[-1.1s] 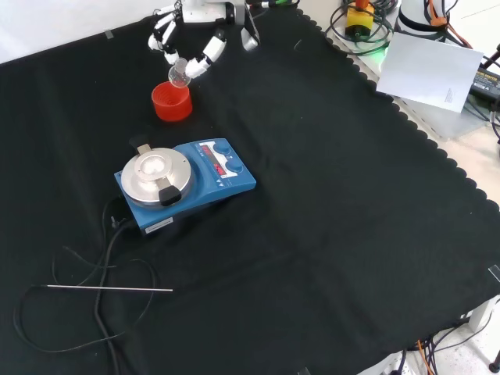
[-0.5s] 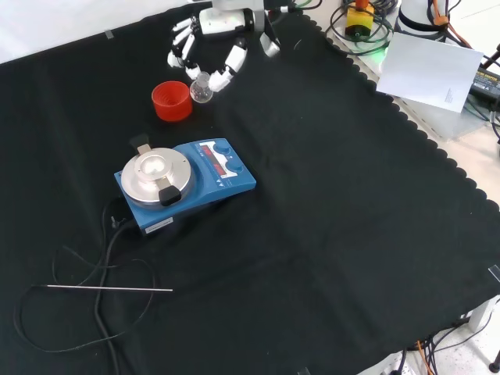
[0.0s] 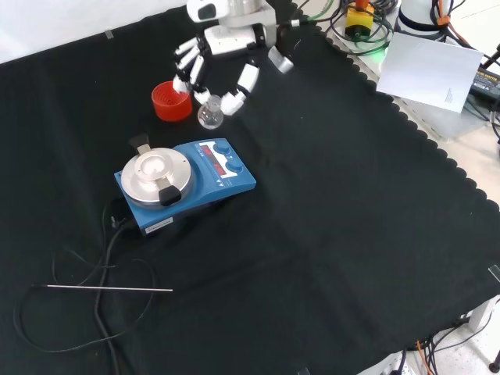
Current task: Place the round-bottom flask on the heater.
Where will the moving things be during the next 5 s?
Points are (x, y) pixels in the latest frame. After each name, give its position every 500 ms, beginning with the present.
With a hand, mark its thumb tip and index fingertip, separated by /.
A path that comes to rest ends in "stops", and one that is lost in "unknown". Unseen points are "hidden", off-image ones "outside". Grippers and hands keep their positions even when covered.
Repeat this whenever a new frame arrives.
clear glass round-bottom flask: (211, 114) (221, 134) (196, 146) (175, 155) (160, 154) (148, 148) (153, 155) (150, 159) (149, 159) (147, 164) (147, 164)
white five-fingered robot hand: (224, 108)/(205, 102) (237, 127)/(216, 121) (211, 141)/(190, 135) (189, 150)/(168, 143) (174, 149)/(154, 142) (160, 144)/(141, 137) (164, 146)/(146, 140) (155, 148)/(138, 143) (152, 150)/(135, 145) (149, 148)/(142, 149) (157, 149)/(149, 149)

